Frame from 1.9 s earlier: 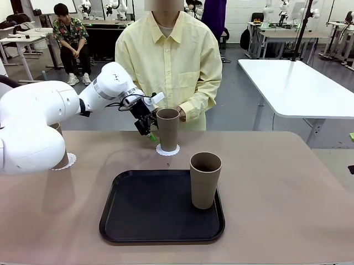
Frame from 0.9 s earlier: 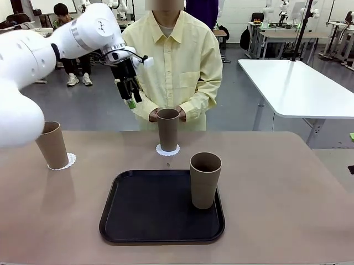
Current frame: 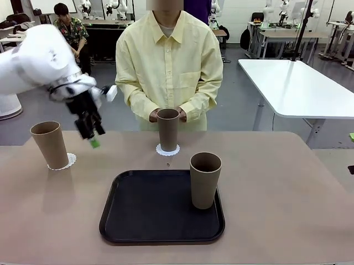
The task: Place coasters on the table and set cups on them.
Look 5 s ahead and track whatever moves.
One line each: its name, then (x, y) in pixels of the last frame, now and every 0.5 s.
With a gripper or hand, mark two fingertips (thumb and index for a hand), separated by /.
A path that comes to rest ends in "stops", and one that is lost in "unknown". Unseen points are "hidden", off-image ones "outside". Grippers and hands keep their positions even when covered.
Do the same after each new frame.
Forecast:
white paper coaster: hidden hidden hidden hidden hidden hidden hidden hidden hidden (204, 118) (240, 138)
hand on the right: (174, 111)/(171, 116) (174, 111)/(171, 117) (173, 111)/(171, 117) (173, 112)/(170, 118) (173, 112)/(171, 118) (175, 112)/(172, 118) (176, 113)/(173, 118) (186, 113)/(182, 118) (196, 113)/(191, 118) (212, 117)/(208, 122) (245, 132)/(240, 135)
robot's left gripper: (96, 148)/(103, 136) (100, 147)/(105, 135) (101, 145)/(107, 133) (105, 140)/(103, 129) (86, 137)/(80, 135) (32, 119)/(49, 125) outside/(18, 131) outside outside stops

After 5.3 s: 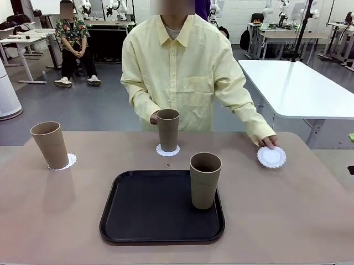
white paper coaster: (272, 157) (274, 163) stops
hand on the left: (163, 113)/(166, 119) (163, 113)/(166, 119) (163, 113)/(166, 119) (162, 110)/(165, 117) (158, 111)/(161, 119) (157, 115)/(161, 122) (158, 125)/(162, 130) outside outside outside outside
hand on the right: (272, 148)/(263, 147) (264, 148)/(267, 147) (205, 115)/(203, 119) (157, 108)/(152, 116) (153, 109)/(147, 117) (155, 113)/(149, 120) (165, 124)/(160, 130) outside outside outside outside
robot's right gripper: (350, 169)/(351, 138) (350, 169)/(351, 138) (350, 169)/(351, 138) (350, 169)/(351, 138) (342, 163)/(341, 135) (302, 150)/(298, 149) (281, 130)/(274, 146) (280, 129)/(273, 145) (268, 135)/(272, 154) (250, 149)/(258, 169) (249, 155)/(257, 174)

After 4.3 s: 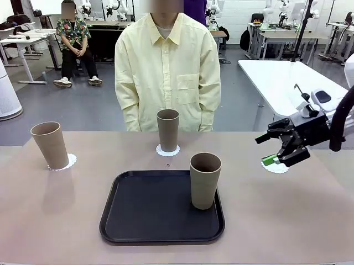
brown cup: (205, 181) (205, 181) (205, 181) (205, 181) (205, 181) (205, 181) (205, 181) (204, 181) (204, 181) (209, 167) (215, 148)
robot's right gripper: (257, 142)/(263, 162) (247, 158)/(255, 177) (248, 156)/(257, 175) (234, 161)/(246, 182) (220, 166)/(228, 186) (212, 173)/(219, 194) (208, 177)/(216, 197) (203, 179)/(211, 199) (197, 184)/(204, 201) (195, 190)/(198, 196) (202, 166)/(207, 181)

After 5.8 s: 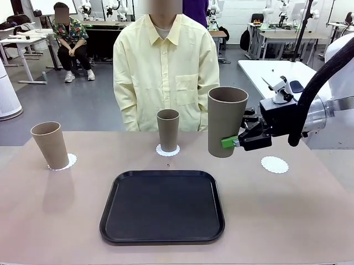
brown cup: (226, 121) (261, 104) (300, 89) (303, 91) (301, 97) (294, 111) (288, 124) (286, 131) (282, 139) (280, 143) (280, 144)
robot's right gripper: (218, 127)/(222, 142) (252, 105)/(253, 116) (295, 95)/(294, 104) (295, 98)/(297, 107) (295, 98)/(296, 107) (287, 119)/(288, 128) (283, 129)/(285, 137) (280, 134)/(281, 144) (276, 143)/(278, 152) (274, 147)/(276, 156) (275, 146)/(278, 157)

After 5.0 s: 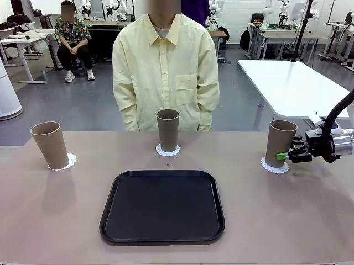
robot's right gripper: (275, 146)/(278, 157) (277, 150)/(280, 161) (278, 150)/(281, 162) (283, 151)/(285, 163) (297, 149)/(299, 161) (331, 141)/(330, 157) (348, 121)/(335, 137) (348, 120)/(329, 134) (346, 122)/(328, 135) (345, 121)/(328, 135) outside/(338, 133)

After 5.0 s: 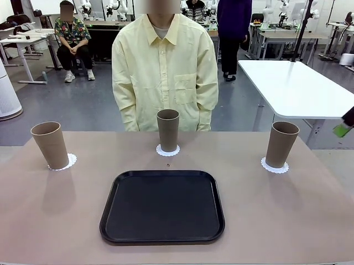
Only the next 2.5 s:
robot's right gripper: outside/(338, 133) outside outside outside stops

